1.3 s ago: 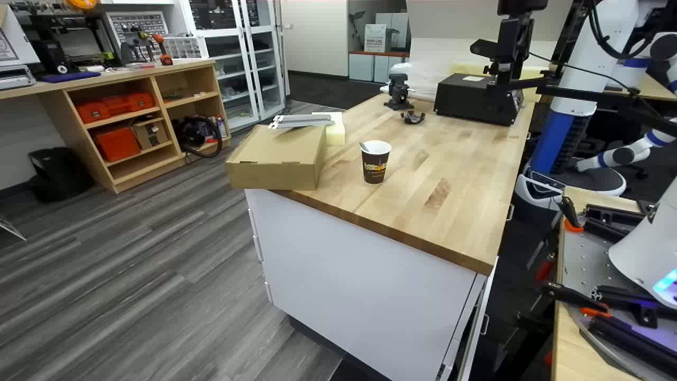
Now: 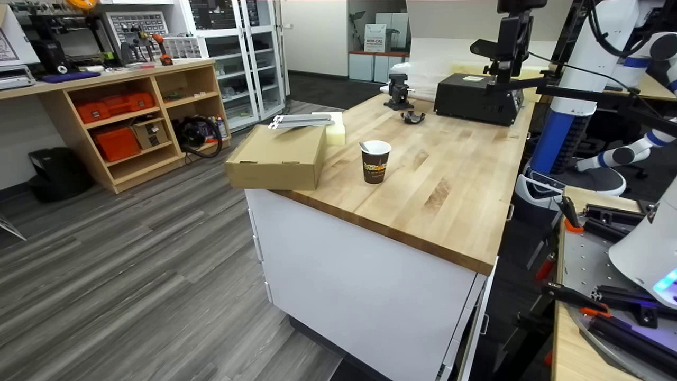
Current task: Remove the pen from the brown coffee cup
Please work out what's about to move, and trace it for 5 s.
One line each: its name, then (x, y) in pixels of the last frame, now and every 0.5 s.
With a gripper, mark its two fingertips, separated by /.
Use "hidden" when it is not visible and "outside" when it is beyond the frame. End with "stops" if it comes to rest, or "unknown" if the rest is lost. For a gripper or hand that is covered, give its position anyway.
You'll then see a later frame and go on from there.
gripper: (512, 77)/(502, 83) (496, 32)/(493, 40) (436, 30)/(441, 32) (387, 71)/(390, 72) (368, 91)/(372, 94) (366, 100)/(370, 105) (365, 108)/(368, 115) (368, 122)/(370, 131) (363, 125)/(366, 134) (365, 135)/(367, 144) (362, 138)/(365, 147)

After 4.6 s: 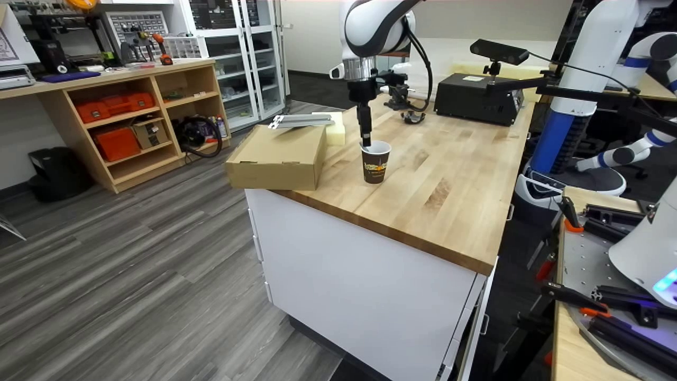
grey pen with black cap: (371, 159) (371, 159) (372, 158) (373, 157) (374, 155) (377, 147) (380, 134) (386, 113) (400, 100) (420, 109) (427, 119)
gripper: (365, 137)/(367, 146) (362, 137)/(364, 147) (361, 141)/(363, 147) (361, 143)/(361, 144) (362, 142)/(362, 143) (363, 134)/(364, 136) (366, 123)/(367, 124) (366, 99)/(367, 100) (387, 83)/(387, 85) (411, 96)/(409, 98) (421, 100)/(419, 101)

